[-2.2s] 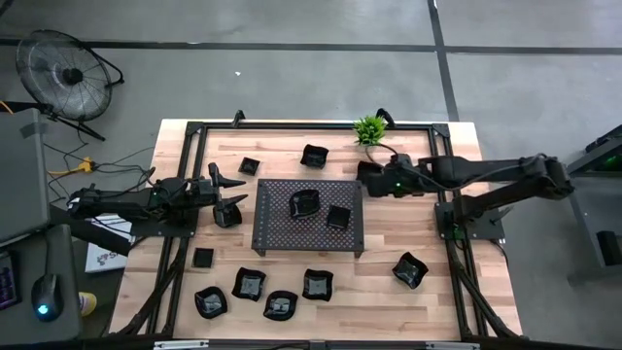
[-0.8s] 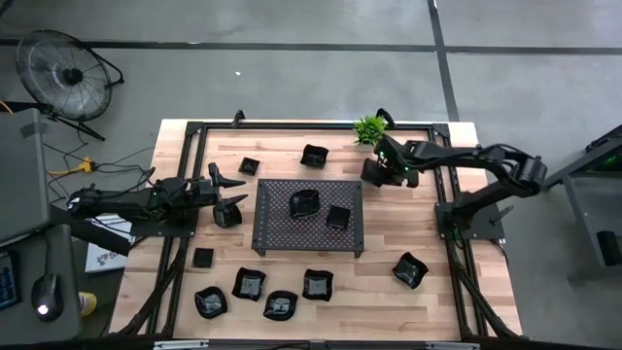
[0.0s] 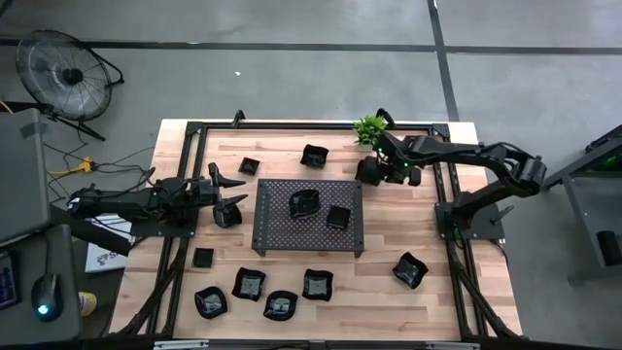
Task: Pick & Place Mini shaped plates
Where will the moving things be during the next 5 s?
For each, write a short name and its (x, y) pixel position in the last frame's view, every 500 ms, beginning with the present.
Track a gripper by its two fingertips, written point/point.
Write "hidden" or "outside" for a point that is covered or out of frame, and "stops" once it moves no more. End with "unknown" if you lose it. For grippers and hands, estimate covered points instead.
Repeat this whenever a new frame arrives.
black square mini plate: (370, 172) (370, 172) (370, 172) (370, 172) (369, 172) (374, 171) (388, 167) (390, 169) (378, 174) (367, 177) (357, 172)
robot's left gripper: (246, 184)/(248, 195) (246, 184)/(248, 195) (246, 184)/(248, 195) (246, 184)/(248, 195) (246, 184)/(248, 195) (246, 184)/(248, 195) (246, 184)/(248, 195) (246, 184)/(248, 195) (245, 181)/(247, 192) (239, 173)/(241, 185) (248, 171)/(249, 184)
robot's right gripper: (377, 180)/(383, 181) (374, 181)/(380, 183) (374, 181)/(380, 182) (375, 181)/(379, 182) (377, 181)/(377, 181) (384, 179)/(384, 179) (401, 174)/(401, 174) (402, 175)/(402, 175) (392, 181)/(392, 181) (377, 187)/(377, 187) (358, 173)/(358, 173)

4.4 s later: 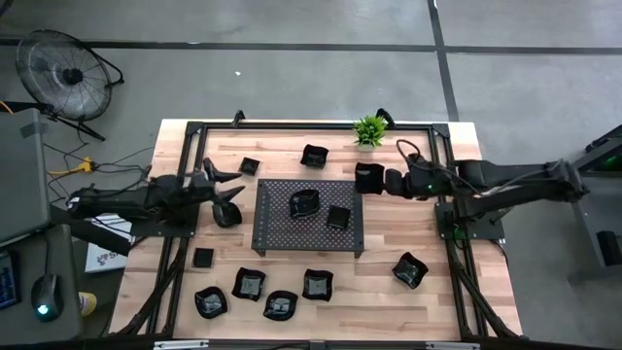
black square mini plate: (369, 178) (359, 173) (349, 169) (339, 164) (345, 136) (336, 128) (327, 128) (323, 129) (321, 125) stops
robot's left gripper: (240, 174)/(243, 185) (243, 173)/(244, 186) (272, 162)/(276, 174) (303, 159)/(305, 173) (302, 143)/(308, 156) (305, 132)/(313, 143) (307, 132)/(316, 142) (305, 129)/(314, 138) (302, 127)/(312, 135) (299, 123)/(309, 130) (302, 121)/(311, 127)
robot's right gripper: (381, 187)/(381, 187) (361, 175)/(361, 175) (354, 162)/(354, 162) (350, 170)/(350, 170) (360, 142)/(360, 142) (353, 132)/(353, 132) (345, 133)/(345, 133) (344, 133)/(344, 133) (343, 129)/(343, 129) stops

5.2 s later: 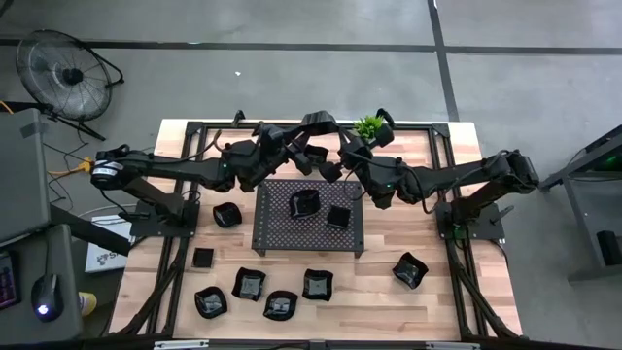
black square mini plate: (320, 123) (319, 123) (319, 127) (314, 125) (293, 142) (269, 168) (259, 182) (263, 190) (266, 197) (270, 204) (273, 205)
robot's left gripper: (306, 122)/(311, 126) (308, 124)/(308, 124) (308, 124)/(308, 124) (306, 122)/(306, 122) (279, 130)/(279, 130) (262, 167)/(262, 167) (254, 169)/(254, 169) (261, 176)/(261, 176) (264, 189)/(264, 189) (269, 194)/(269, 194) (270, 193)/(270, 195)
robot's right gripper: (339, 127)/(339, 127) (339, 128)/(339, 128) (336, 130)/(337, 129) (332, 139)/(342, 130) (361, 134)/(378, 123) (377, 126)/(394, 117) (376, 127)/(394, 118) (376, 129)/(393, 120) stops

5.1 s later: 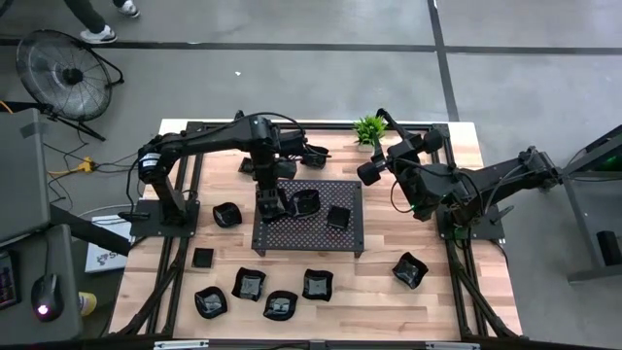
robot's left gripper: (270, 192)/(270, 195) (271, 183)/(272, 189) (274, 156)/(273, 163) (273, 137)/(273, 146) (273, 138)/(272, 147) (271, 139)/(270, 148) stops
robot's right gripper: (374, 131)/(391, 122) (374, 132)/(391, 122) (379, 139)/(396, 129) (385, 144)/(401, 135) (346, 176)/(354, 165) (369, 220)/(376, 211) (397, 270)/(406, 261) (417, 272)/(429, 266) (414, 271)/(424, 264) (413, 265)/(420, 260) (415, 263)/(417, 262)

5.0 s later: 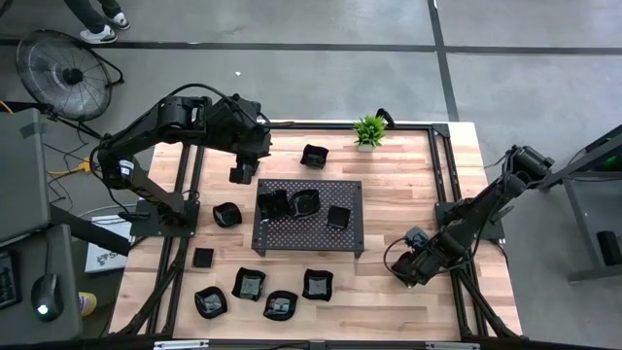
black square mini plate: (408, 269) (406, 269) (404, 261) (393, 235) (373, 193) (368, 163) (368, 139) (369, 125) (372, 121) stops
robot's left gripper: (272, 143)/(271, 152) (272, 143)/(271, 152) (272, 143)/(271, 152) (274, 141)/(274, 150) (289, 142)/(289, 151) (323, 141)/(324, 150) (350, 132)/(352, 140) (350, 122)/(353, 130) (352, 116)/(356, 124) stops
robot's right gripper: (415, 263)/(418, 261) (416, 264)/(416, 263) (417, 257)/(417, 257) (409, 229)/(409, 229) (386, 189)/(386, 189) (381, 147)/(381, 147) (385, 129)/(385, 128) (388, 124)/(388, 124) (389, 122)/(389, 122) (385, 120)/(386, 120) (382, 121)/(383, 121)

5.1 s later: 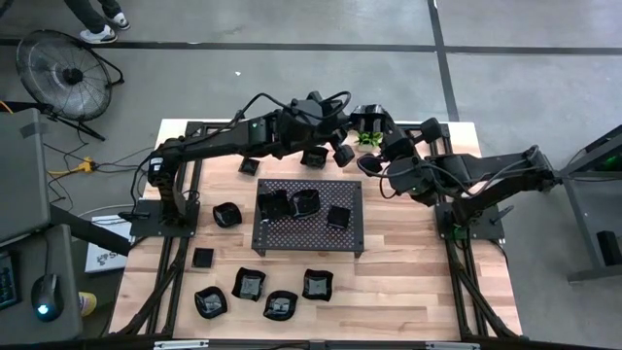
black square mini plate: (369, 119) (369, 120) (369, 122) (368, 124) (366, 126) (336, 129) (295, 150) (276, 168) (275, 179) (278, 193) (269, 201)
robot's left gripper: (355, 117)/(357, 120) (355, 117)/(355, 117) (355, 120)/(355, 120) (353, 117)/(353, 117) (352, 116)/(352, 116) (327, 113)/(327, 113) (280, 135)/(280, 135) (265, 157)/(265, 157) (273, 168)/(273, 168) (276, 173)/(276, 174) (262, 190)/(262, 190)
robot's right gripper: (382, 122)/(383, 121) (379, 124)/(380, 123) (373, 128)/(386, 118) (373, 130)/(390, 116) (364, 144)/(377, 128) (379, 139)/(394, 124) (384, 145)/(398, 130) (382, 147)/(395, 132) (381, 157)/(392, 143) (383, 164)/(394, 149) (383, 164)/(394, 149)

